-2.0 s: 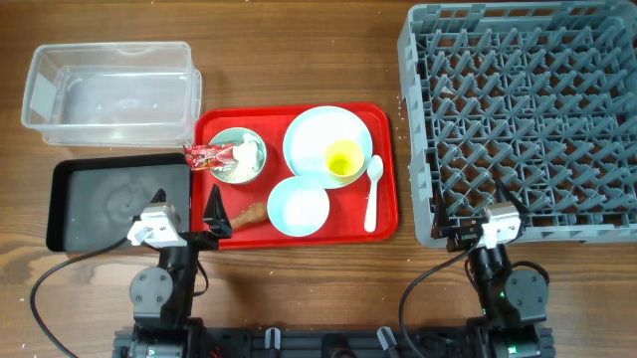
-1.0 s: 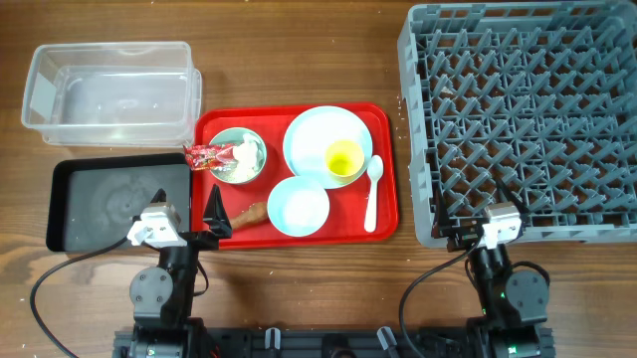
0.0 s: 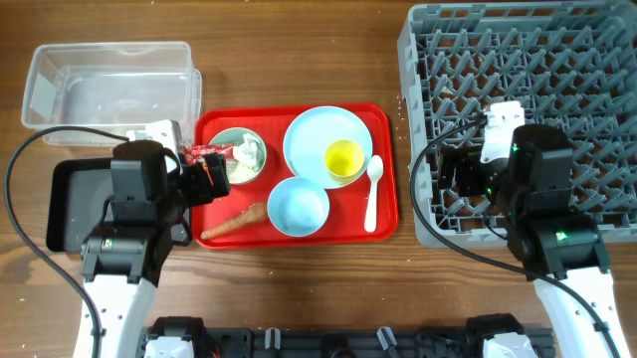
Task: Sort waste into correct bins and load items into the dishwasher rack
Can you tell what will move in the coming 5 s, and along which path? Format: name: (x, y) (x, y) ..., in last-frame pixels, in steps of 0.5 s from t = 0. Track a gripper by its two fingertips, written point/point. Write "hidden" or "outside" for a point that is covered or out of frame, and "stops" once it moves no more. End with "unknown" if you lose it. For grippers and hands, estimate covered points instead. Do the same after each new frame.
red candy wrapper: (210, 156) (210, 156) (210, 154) (196, 105) (182, 103) (167, 100) (145, 108) stops
small white crumpled tissue: (246, 150) (246, 150) (246, 150) (245, 150) (245, 150) (245, 150) hidden hidden (223, 111) (158, 115) (142, 116)
robot's left gripper: (171, 168)/(222, 159) (187, 169)/(217, 153) (203, 155)/(205, 154) (182, 113)/(182, 113) (135, 96)/(135, 96) (140, 118)/(187, 96) (224, 148)/(264, 141) (234, 145)/(249, 143) (229, 126)/(229, 126) (115, 70)/(117, 69) (166, 112)/(188, 102)

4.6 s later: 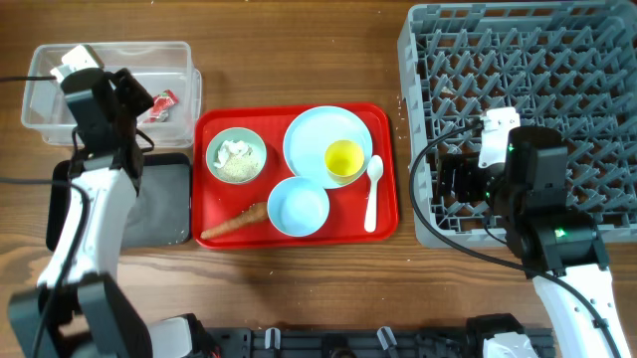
white crumpled tissue: (233, 152) (236, 152) (239, 152) (239, 152) (147, 58) (158, 107) hidden (158, 107) (158, 107) hidden hidden
green bowl: (237, 155) (237, 155) (237, 155) (237, 155) (236, 156) (236, 156) (236, 156) (236, 156) (235, 160) (217, 167) (187, 177)
white rice: (236, 163) (236, 163) (236, 163) (236, 163) (236, 163) (236, 163) (236, 163) (236, 163) (235, 167) (217, 173) (186, 183)
robot's left gripper: (110, 85)/(130, 73) (191, 134)/(214, 126) (220, 155)/(235, 151) (225, 152)/(225, 152) (141, 71)/(141, 71) (127, 85)/(151, 72) (169, 105)/(194, 95) (252, 159)/(279, 159) (264, 162)/(264, 162) (258, 168)/(258, 168) (222, 165)/(223, 165)

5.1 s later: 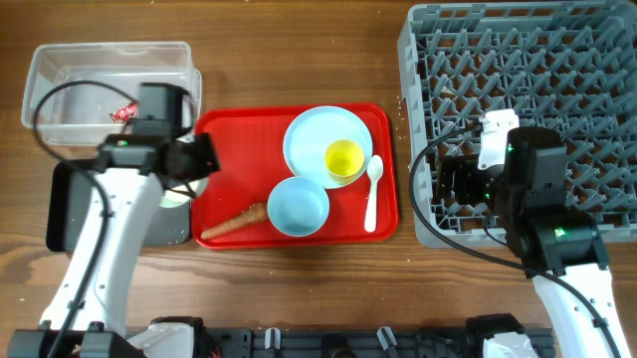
green bowl: (179, 180) (171, 177) (163, 175) (153, 176) (152, 173) (165, 168) (194, 166) (239, 168) (246, 170) stops
white rice: (178, 185) (165, 185) (153, 198) (149, 213) stops
yellow cup: (344, 159) (344, 159) (344, 159) (344, 159) (344, 159) (344, 159) (344, 159) (344, 159) (344, 159) (342, 157) (331, 133)
robot's left gripper: (206, 162)/(206, 162) (154, 145)/(154, 145) (158, 156)/(158, 156) (140, 159)/(140, 159) (135, 161)/(135, 161) (131, 157)/(131, 157) (227, 150)/(227, 150) (246, 159)/(259, 157) (282, 108)/(310, 110) (323, 154)/(337, 155) (316, 140)/(316, 140)
robot's right gripper: (438, 159)/(493, 152) (438, 162)/(492, 155) (438, 165)/(492, 158) (438, 166)/(492, 159) (438, 168)/(492, 161) (438, 170)/(492, 163) (438, 171)/(492, 164) (438, 170)/(492, 165) (428, 164)/(480, 157) (428, 167)/(480, 159) (434, 159)/(487, 155)

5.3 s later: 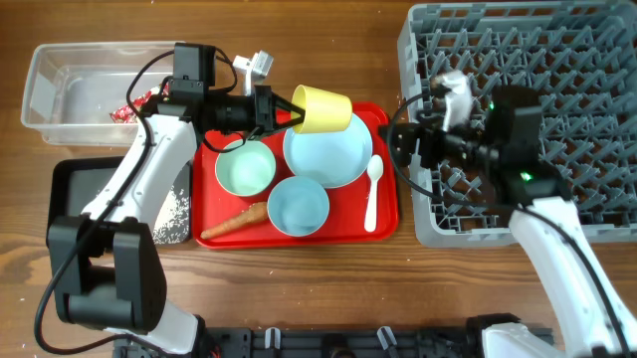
yellow cup: (321, 109) (333, 118) (350, 127) (352, 123) (403, 104) (456, 85) (520, 127) (584, 173) (588, 176) stops
robot's left gripper: (308, 117)/(308, 117) (323, 126)/(323, 126) (340, 131)/(340, 131) (341, 133)/(345, 130) (266, 121)/(278, 113) (235, 133)/(249, 126) (229, 136)/(243, 129) (229, 137)/(243, 130) (226, 143)/(243, 134) (204, 161)/(226, 152) (203, 161)/(226, 152)
robot's right gripper: (375, 128)/(408, 111) (363, 147)/(358, 114) (361, 145)/(356, 120) (359, 139)/(357, 119) (361, 110)/(370, 100) (450, 97)/(480, 99) (602, 153)/(627, 180) (599, 135)/(632, 176) (485, 111)/(521, 125) (354, 132)/(390, 126) (356, 141)/(380, 138)

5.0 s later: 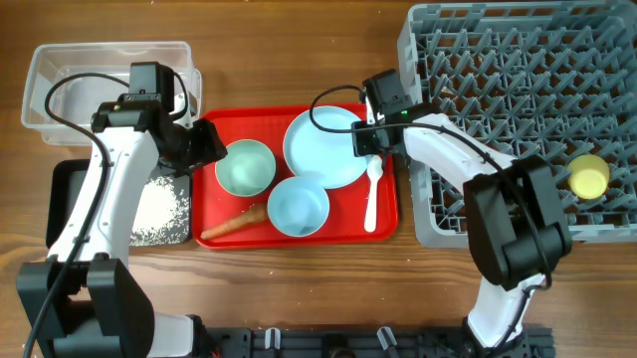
light blue plate: (327, 147) (324, 144) (419, 116) (514, 88) (609, 60) (602, 63) stops
light blue bowl: (298, 207) (298, 208) (298, 208) (298, 208) (298, 208) (298, 208) (298, 208) (299, 206) (348, 162) (527, 21) (523, 54)
robot's right gripper: (357, 141)/(379, 139) (366, 134)/(366, 134) (465, 43)/(466, 43) outside outside (521, 56)/(569, 40) (370, 126)/(405, 110) (311, 208)/(334, 195) (352, 166)/(352, 166) (617, 28)/(617, 28) (546, 55)/(548, 55)

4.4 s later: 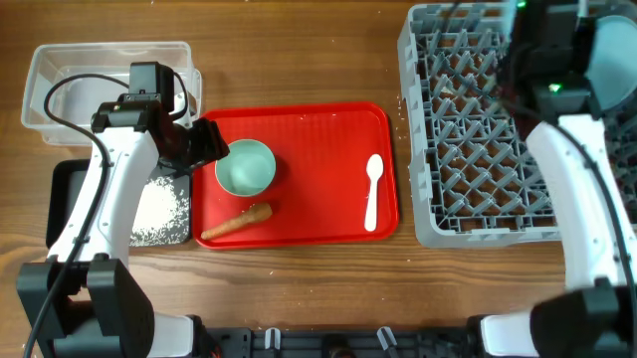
green bowl: (245, 168) (245, 168) (245, 168) (245, 168) (248, 167) (310, 122) (491, 39) (524, 62) (471, 80) (462, 87) (462, 87)
light blue bowl: (527, 15) (523, 47) (519, 79) (518, 94) (518, 94) (518, 94) hidden hidden (520, 94) stops
robot's left gripper: (201, 162)/(228, 150) (201, 161)/(228, 150) (200, 161)/(228, 149) (173, 172)/(208, 155) (125, 193)/(156, 163) (126, 192)/(157, 163) (141, 181)/(170, 152) (162, 172)/(194, 146) stops
robot's right gripper: (581, 21)/(582, 21) (572, 58)/(572, 58) (466, 85)/(507, 69) (299, 128)/(336, 113) (271, 172)/(282, 169) (318, 117)/(318, 117) (599, 44)/(600, 44) (520, 61)/(521, 61) (454, 82)/(486, 71) (377, 126)/(420, 120) (342, 187)/(381, 187)

